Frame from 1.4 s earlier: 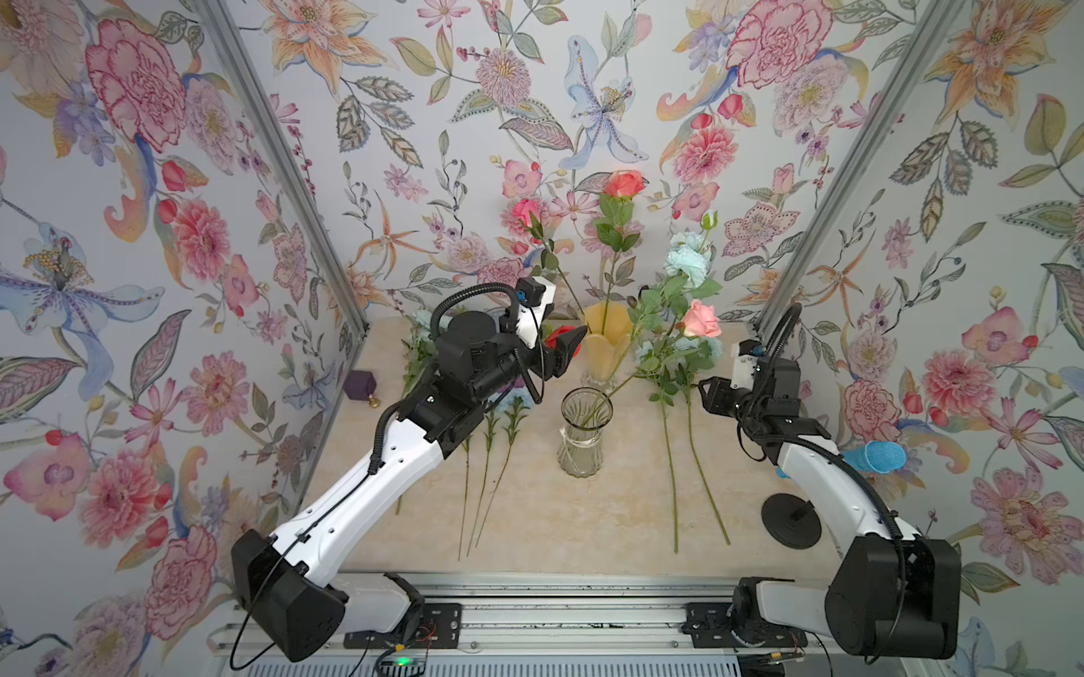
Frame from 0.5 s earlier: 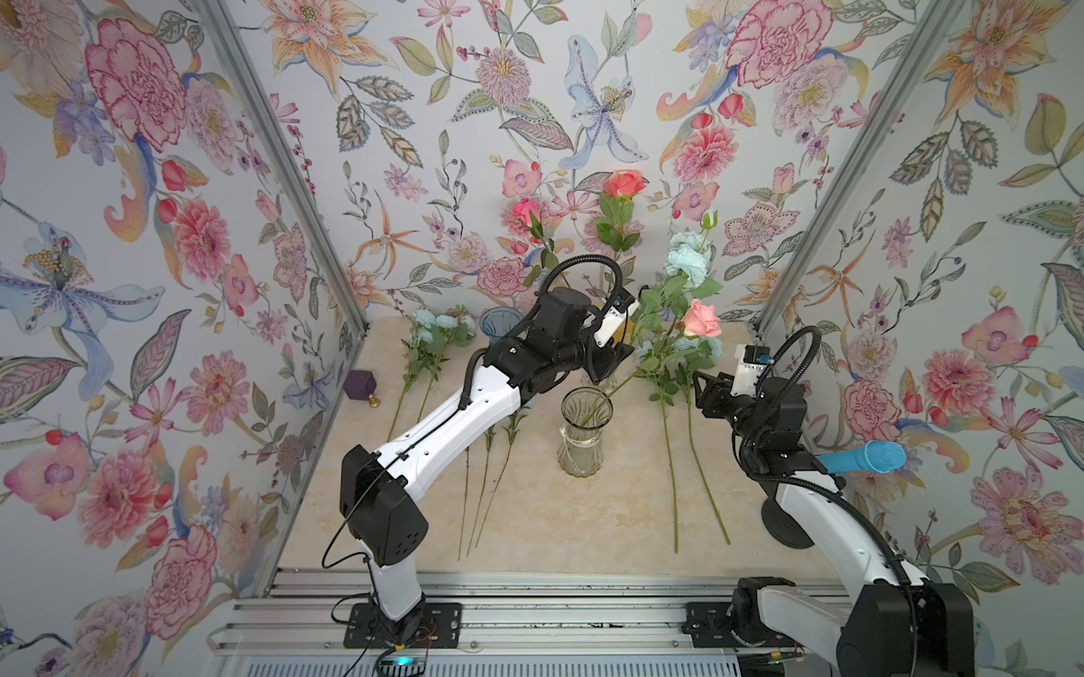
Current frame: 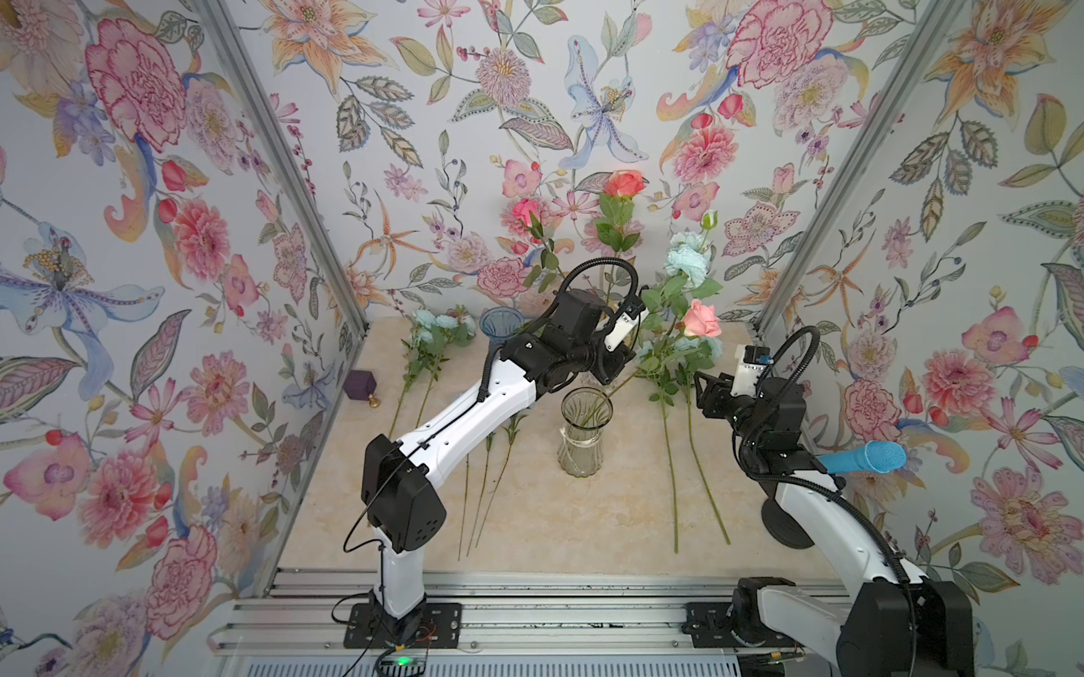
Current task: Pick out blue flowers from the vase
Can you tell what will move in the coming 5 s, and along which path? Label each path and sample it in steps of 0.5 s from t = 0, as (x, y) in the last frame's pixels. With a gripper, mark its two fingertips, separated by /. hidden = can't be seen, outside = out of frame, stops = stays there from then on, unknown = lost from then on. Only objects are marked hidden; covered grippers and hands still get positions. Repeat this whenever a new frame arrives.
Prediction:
light blue flower stem: (657, 316) (655, 305) (652, 294) (647, 274) (637, 238) (631, 199) (627, 185) (631, 237) (629, 263) (638, 278) (640, 285)
robot's left gripper: (623, 344)/(634, 355) (628, 349)/(630, 351) (621, 347)/(623, 349) (606, 328)/(609, 330) (606, 310)/(609, 312) (608, 276)/(611, 278) (621, 275)/(623, 278) (628, 319)/(630, 321) (625, 331)/(627, 332) (632, 339)/(634, 341) (632, 344)/(633, 346)
robot's right gripper: (696, 374)/(719, 376) (697, 374)/(720, 376) (698, 374)/(721, 376) (699, 373)/(721, 374) (699, 373)/(722, 375) (700, 372)/(727, 375) (704, 373)/(734, 376) (725, 365)/(757, 367) (727, 366)/(751, 355) (634, 384)/(647, 365) (624, 368)/(634, 358)

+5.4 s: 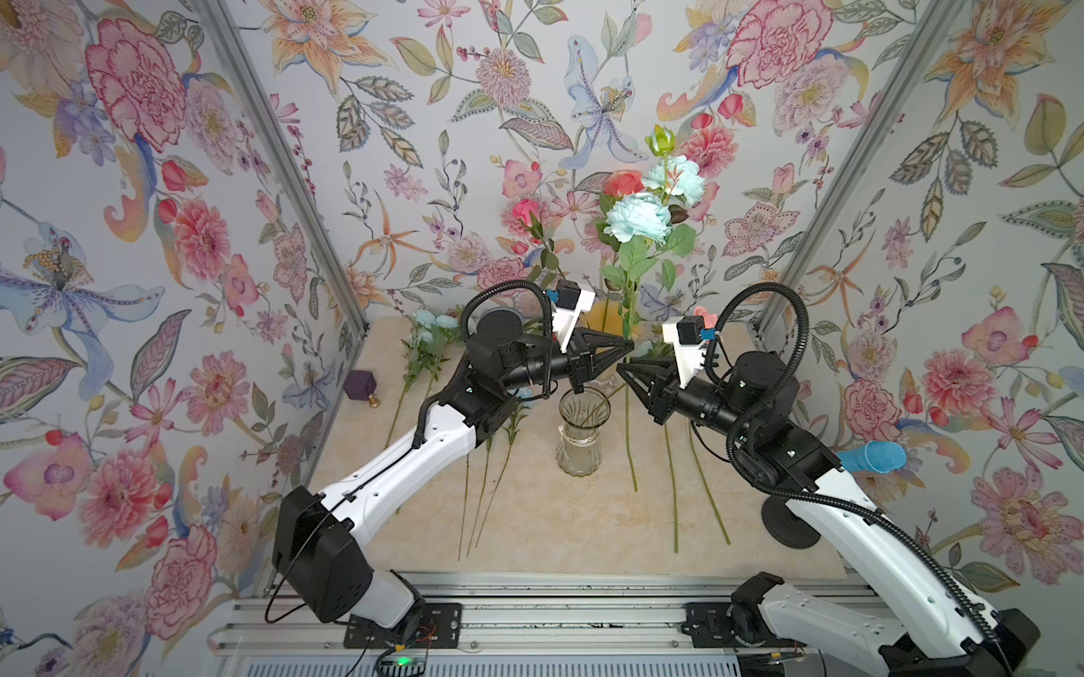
light blue flower stem: (640, 281) (644, 281) (799, 247) (758, 317) (740, 362) (737, 390) (735, 413) stops
robot's left gripper: (631, 342)/(632, 344) (628, 338)/(635, 348) (589, 324)/(609, 349) (524, 309)/(561, 338) (502, 309)/(544, 336) (499, 308)/(542, 333) (502, 311)/(542, 335) (528, 309)/(561, 327) (474, 398)/(513, 411) (451, 442)/(495, 450) (447, 437)/(492, 444)
robot's right gripper: (619, 366)/(624, 361) (620, 364)/(621, 363) (720, 346)/(722, 346) (737, 361)/(739, 361) (737, 392)/(738, 392) (731, 411)/(732, 411) (725, 419)/(733, 419) (682, 402)/(702, 402) (620, 468)/(641, 462) (585, 475)/(608, 469) (576, 464)/(600, 462)

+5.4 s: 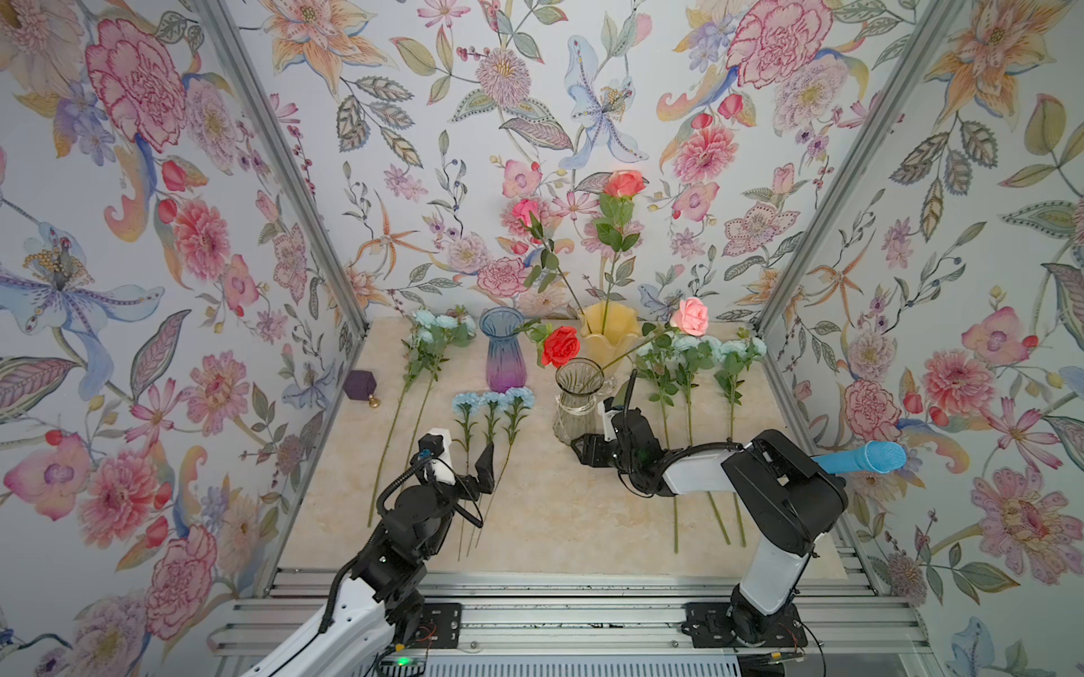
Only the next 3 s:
robot's left gripper: (446, 438)/(491, 443) (441, 437)/(486, 440) (394, 418)/(442, 411) (378, 430)/(424, 423) (381, 437)/(427, 433) (386, 418)/(432, 416) unknown
robot's right gripper: (573, 443)/(593, 444) (567, 424)/(585, 425) (634, 405)/(657, 407) (713, 417)/(755, 426) (709, 429)/(751, 436) (692, 418)/(735, 420) unknown

